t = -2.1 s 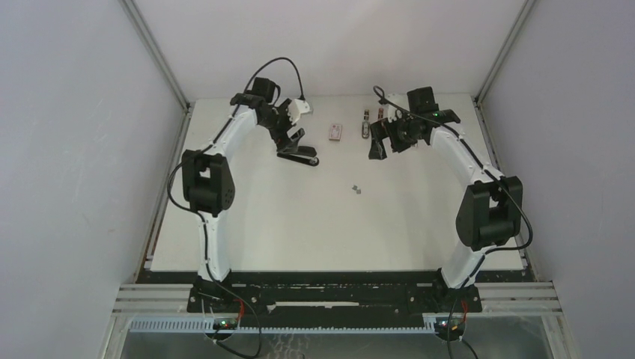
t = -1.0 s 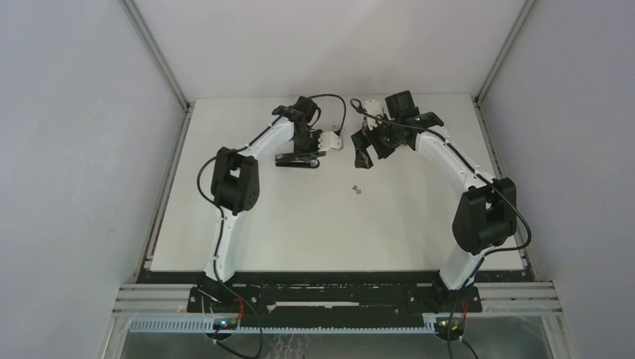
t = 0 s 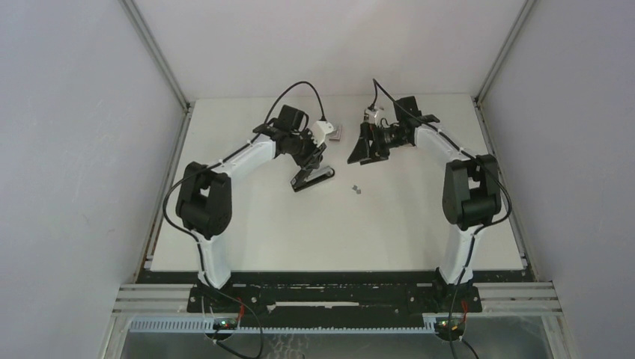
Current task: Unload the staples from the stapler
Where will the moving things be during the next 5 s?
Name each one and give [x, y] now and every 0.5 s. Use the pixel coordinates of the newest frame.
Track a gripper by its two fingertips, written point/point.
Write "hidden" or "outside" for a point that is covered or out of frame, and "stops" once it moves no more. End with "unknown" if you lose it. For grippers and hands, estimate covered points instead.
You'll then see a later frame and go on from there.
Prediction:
black stapler: [313, 178] [325, 181] [328, 184] [329, 184] [328, 183] [328, 184] [328, 184] [327, 185] [327, 185] [327, 181] [328, 174]
robot's left gripper: [316, 161]/[319, 166] [324, 164]/[328, 169] [328, 167]/[332, 173] [329, 167]/[333, 173] [328, 167]/[332, 172] [329, 167]/[332, 172] [329, 167]/[332, 173] [328, 169]/[332, 175] [328, 169]/[332, 175] [327, 168]/[330, 174] [310, 162]/[314, 168]
robot's right gripper: [348, 161]/[360, 162] [342, 162]/[350, 169] [341, 164]/[349, 171] [342, 165]/[349, 171] [341, 166]/[348, 172] [337, 168]/[344, 173] [335, 167]/[342, 173] [332, 170]/[338, 177] [330, 175]/[335, 181] [332, 176]/[334, 178] [344, 165]/[345, 167]

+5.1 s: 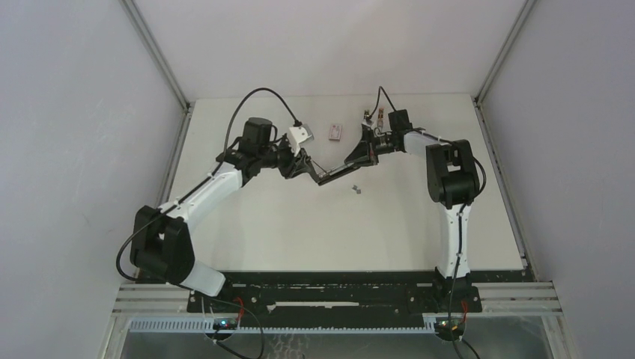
black stapler: [328, 172] [329, 166] [330, 161] [331, 159] [331, 159] [330, 160] [330, 163] [327, 170] [322, 178] [317, 185] [317, 184]
robot's left gripper: [306, 161]/[310, 168] [297, 165]/[301, 172] [292, 171]/[295, 177] [290, 175]/[294, 181] [291, 177]/[294, 183] [285, 174]/[296, 191] [291, 168]/[301, 188] [307, 165]/[315, 177] [316, 173]/[321, 180] [323, 184]/[326, 190] [324, 190]/[326, 194]
robot's right gripper: [346, 161]/[347, 163] [354, 152]/[355, 154] [359, 143]/[359, 146] [360, 141]/[360, 143] [359, 140]/[359, 142] [357, 140]/[357, 143] [355, 145]/[355, 147] [346, 152]/[346, 153] [342, 157]/[343, 159] stops

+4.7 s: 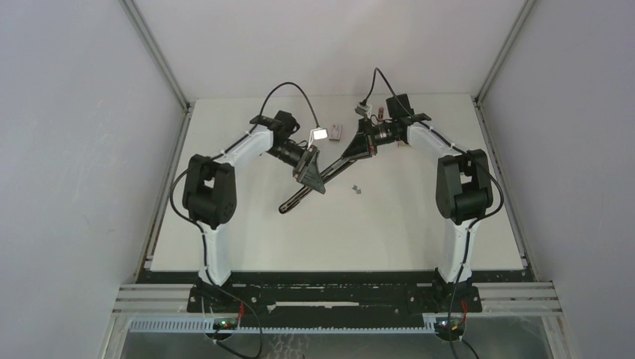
black stapler: [317, 184] [317, 185] [317, 185] [317, 183] [317, 178] [315, 173] [309, 172] [304, 173] [308, 178] [311, 186] [313, 191]
robot's left gripper: [324, 186]/[326, 192] [325, 194]/[326, 197] [326, 195]/[327, 196] [326, 194]/[327, 196] [326, 185]/[328, 187] [326, 184]/[328, 187] [319, 184]/[322, 186] [310, 180]/[314, 184] [313, 186]/[318, 192] stops
robot's right gripper: [341, 158]/[342, 159] [341, 158]/[342, 158] [340, 159]/[341, 160] [341, 156]/[342, 158] [347, 152]/[348, 154] [347, 152]/[348, 153] [363, 147]/[365, 148] [363, 148]/[367, 148] [374, 141]/[380, 141] stops

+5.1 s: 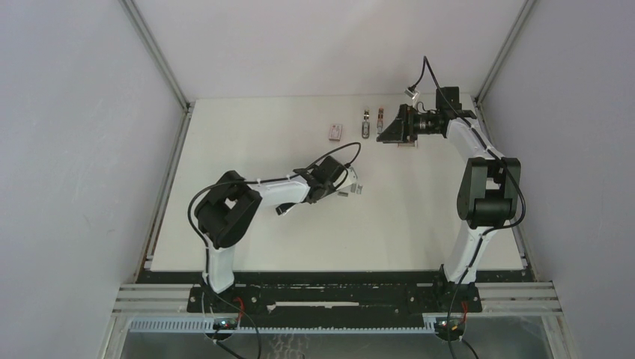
black stapler: [314, 192] [310, 190] [307, 183] [308, 184] [311, 186] [312, 191] [313, 194] [315, 197] [317, 197] [318, 193] [329, 171]
robot's left gripper: [311, 183]/[315, 190] [309, 183]/[313, 190] [309, 185]/[314, 190] [317, 192]/[321, 195] [322, 196]/[324, 199] [322, 203]/[323, 205] [322, 206]/[323, 208] [324, 210]/[324, 212] [322, 207]/[323, 210] [304, 183]/[307, 188] [269, 160]/[278, 165]
robot's right gripper: [378, 139]/[383, 140] [378, 139]/[384, 140] [376, 140]/[382, 139] [361, 162]/[366, 148] [343, 187]/[341, 163] [337, 191]/[334, 173] [334, 192]/[331, 179] [331, 196]/[328, 184] [331, 196]/[329, 187] [333, 198]/[331, 189] [337, 180]/[339, 170]

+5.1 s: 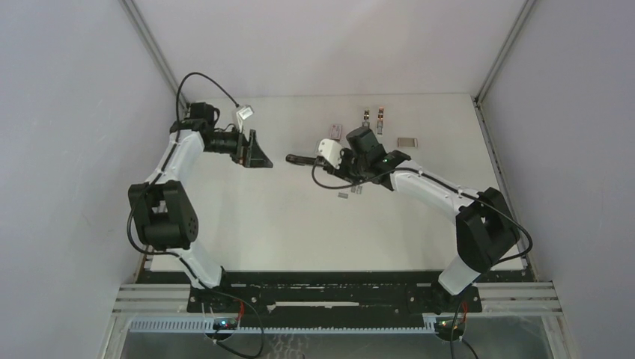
black stapler: [332, 165] [358, 129] [386, 112] [397, 111] [398, 115] [397, 119] [395, 123] [394, 128] [393, 126] [393, 127] [400, 125]
robot's left gripper: [262, 158]/[273, 164] [238, 167]/[251, 172] [231, 176]/[244, 181] stops
robot's right gripper: [341, 174]/[344, 165] [365, 144]/[372, 138] [387, 128]/[397, 125] [396, 122]/[406, 121] [396, 124]/[405, 124] [393, 133]/[402, 133] [392, 135]/[401, 136] [391, 141]/[399, 142] [390, 140]/[398, 141] [390, 142]/[398, 143] [396, 140]/[405, 142]

